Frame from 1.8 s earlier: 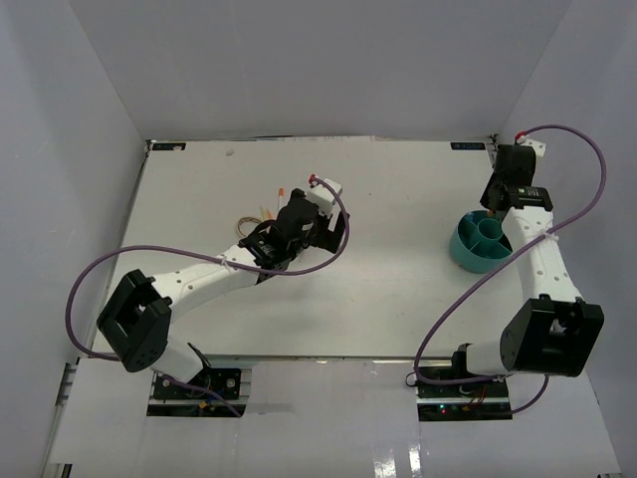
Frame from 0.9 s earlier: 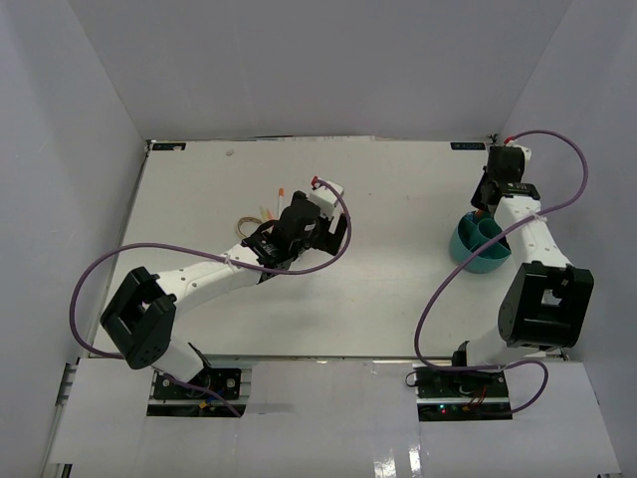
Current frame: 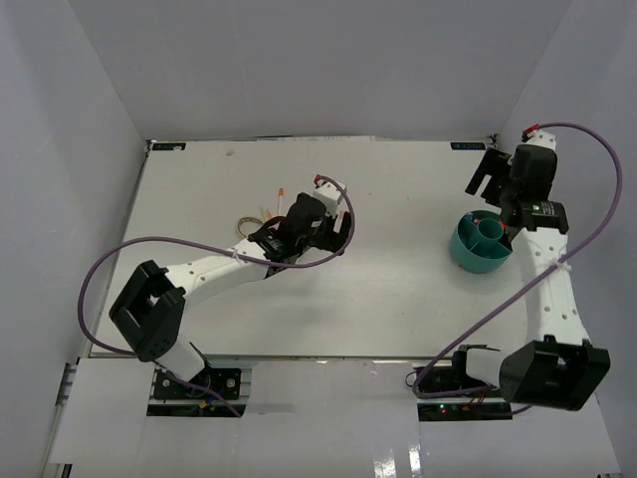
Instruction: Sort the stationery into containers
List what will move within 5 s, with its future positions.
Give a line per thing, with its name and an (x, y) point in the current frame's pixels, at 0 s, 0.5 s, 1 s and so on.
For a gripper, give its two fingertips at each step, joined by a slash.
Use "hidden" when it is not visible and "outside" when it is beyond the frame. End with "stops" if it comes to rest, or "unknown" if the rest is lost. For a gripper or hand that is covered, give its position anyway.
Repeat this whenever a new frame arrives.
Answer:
orange-capped black highlighter: (478, 221) hidden (501, 221) hidden (502, 222) hidden (503, 223) (503, 223) (503, 223) hidden hidden
pink-capped white marker: hidden hidden (340, 231) (340, 231) (340, 231) (346, 229) (367, 240) (371, 241) (389, 236) hidden hidden
robot's left gripper: (318, 222)/(347, 235) (312, 235)/(340, 240) (330, 236)/(355, 237) (331, 241)/(347, 242) (338, 242)/(340, 242) (338, 245)/(341, 246) (360, 247)/(362, 250) (364, 248)/(365, 251) (352, 236)/(371, 260) (285, 219)/(313, 224) (270, 222)/(299, 225)
robot's right gripper: (475, 181)/(508, 193) (439, 202)/(470, 207) (423, 218)/(453, 220) (419, 224)/(448, 224) (419, 224)/(449, 224) (411, 225)/(438, 225) (376, 228)/(397, 226) (373, 228)/(379, 227) (387, 225)/(390, 224) (460, 212)/(464, 213) (482, 214)/(486, 216)

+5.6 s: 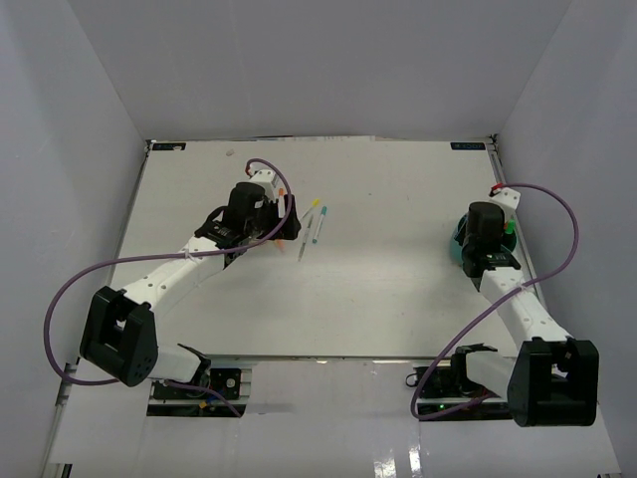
orange-capped white marker: (280, 206) (280, 206) hidden (280, 206) (280, 206) (281, 206) (298, 196) (325, 191) (335, 205) (336, 211) (337, 212)
robot's left gripper: (270, 223)/(299, 225) (271, 229)/(300, 230) (273, 234)/(298, 232) (282, 212)/(302, 212) (272, 214)/(290, 214) (281, 213)/(288, 213) (290, 211)/(293, 211) (315, 201)/(317, 202) (330, 215)/(332, 218) stops
robot's right gripper: (469, 227)/(478, 231) (466, 208)/(498, 221) (446, 205)/(478, 211) (432, 219)/(462, 221) (428, 224)/(458, 225) (427, 226)/(458, 227) (422, 226)/(451, 226) (403, 214)/(426, 210) (367, 205)/(384, 199) (339, 202)/(354, 196) (330, 207)/(332, 206)

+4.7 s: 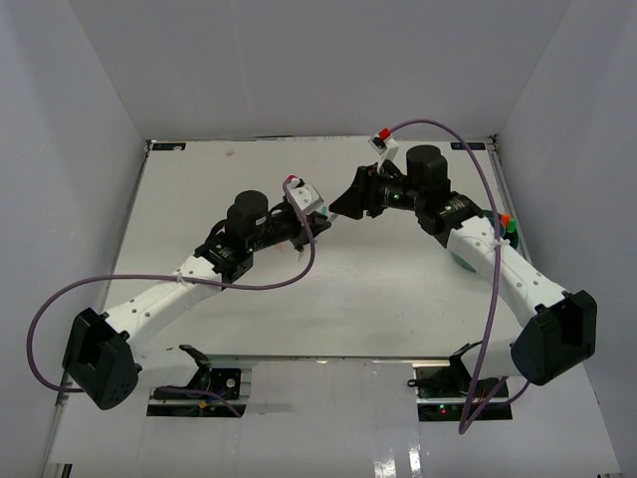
orange-capped white marker: (336, 213) (353, 214) (432, 221) hidden hidden (476, 250) (477, 251) (477, 251) hidden hidden hidden
yellow-capped white marker: hidden hidden (307, 213) (307, 213) (307, 213) hidden hidden hidden (305, 213) (303, 211) (318, 204)
robot's left gripper: (330, 221)/(331, 223) (326, 214)/(336, 229) (307, 208)/(333, 226) (298, 209)/(326, 224) (297, 209)/(325, 223) (297, 214)/(325, 226) (290, 213)/(314, 220) (292, 220)/(310, 225) (292, 218)/(306, 223) (297, 219)/(298, 220) (305, 201)/(307, 202)
robot's right gripper: (329, 206)/(341, 202) (334, 207)/(336, 206) (427, 212)/(431, 213) (480, 220)/(484, 222) (474, 224)/(484, 229) (469, 201)/(498, 214) (437, 206)/(465, 211) (427, 224)/(453, 225) (425, 226)/(451, 227) (424, 227)/(451, 227) (409, 229)/(435, 227)

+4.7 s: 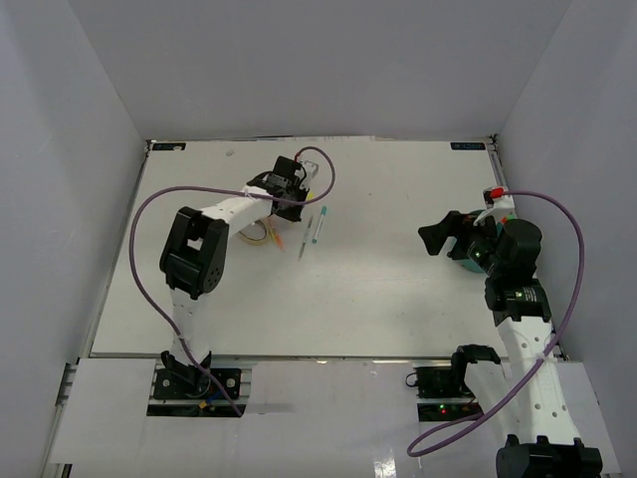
yellow-capped white marker: (303, 208) (333, 199) (339, 213) (342, 219) (354, 216) (392, 213) hidden hidden (477, 250) stops
robot's left gripper: (297, 216)/(298, 217) (321, 212)/(322, 214) (326, 225)/(327, 227) (328, 229)/(329, 231) (328, 230)/(329, 232) (314, 209)/(335, 236) (294, 215)/(322, 229) (291, 215)/(320, 228) (293, 217)/(321, 228) (310, 220)/(339, 224) (316, 232)/(336, 234)
robot's right gripper: (421, 228)/(449, 227) (389, 222)/(412, 217) (349, 214)/(369, 206) (337, 210)/(351, 205) (341, 207)/(343, 206) (382, 201)/(385, 201) (482, 212)/(486, 213) (484, 221)/(487, 223) (468, 215)/(499, 231) (460, 199)/(492, 211) (444, 214)/(475, 223)

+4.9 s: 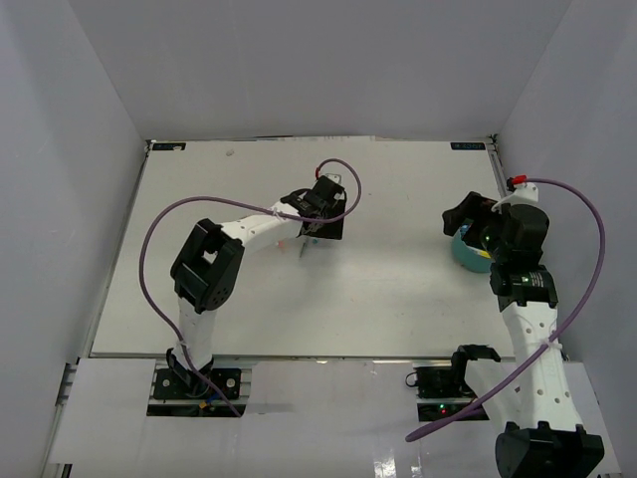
teal-capped white marker: (320, 225) (321, 225) (322, 225) (324, 225) (338, 222) (349, 223) (350, 228) (351, 227) (438, 224) hidden hidden
robot's left gripper: (316, 232)/(337, 235) (314, 233)/(332, 235) (315, 232)/(330, 234) (324, 235)/(326, 235) (336, 231)/(337, 232) (336, 235)/(337, 237) (337, 235)/(338, 237) (335, 231)/(341, 243) (313, 211)/(338, 231) (290, 209)/(319, 222) (290, 210)/(320, 222)
robot's right gripper: (446, 213)/(476, 221) (440, 219)/(470, 226) (437, 222)/(467, 228) (437, 222)/(468, 228) (414, 222)/(441, 221) (367, 223)/(386, 214) (350, 222)/(362, 217) (354, 219)/(356, 218) (436, 217)/(440, 217) (481, 224)/(485, 226) (482, 231)/(486, 233)

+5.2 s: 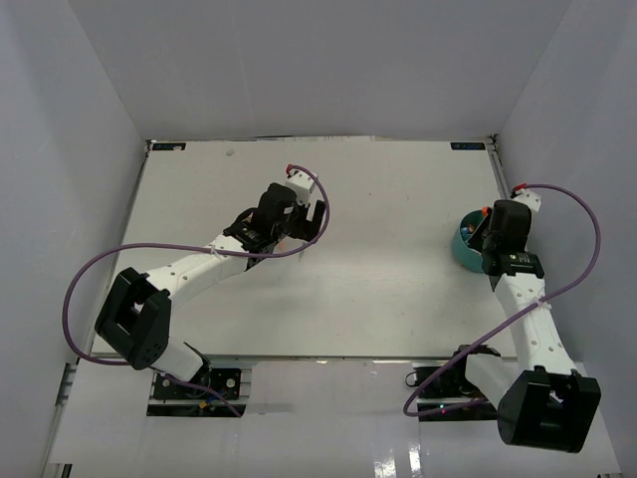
thin grey-green pen: (306, 238) (306, 238) (306, 238) (306, 238) (306, 238) (306, 238) (306, 238) (309, 237) (331, 226) (342, 226) (345, 228)
robot's left gripper: (290, 211)/(319, 223) (290, 211)/(319, 224) (290, 212)/(319, 223) (268, 211)/(298, 212) (270, 228)/(298, 225) (292, 242)/(313, 244) (299, 246)/(310, 247) (306, 248)/(307, 248) (324, 240)/(325, 241) (331, 242)/(333, 244) (334, 240)/(335, 242)
robot's right gripper: (479, 234)/(482, 236) (471, 236)/(478, 240) (468, 219)/(498, 234) (454, 205)/(487, 214) (423, 214)/(454, 215) (419, 217)/(450, 217) (418, 220)/(448, 220) (411, 224)/(440, 222) (366, 229)/(388, 224) (340, 219)/(362, 215) (339, 217)/(346, 215)

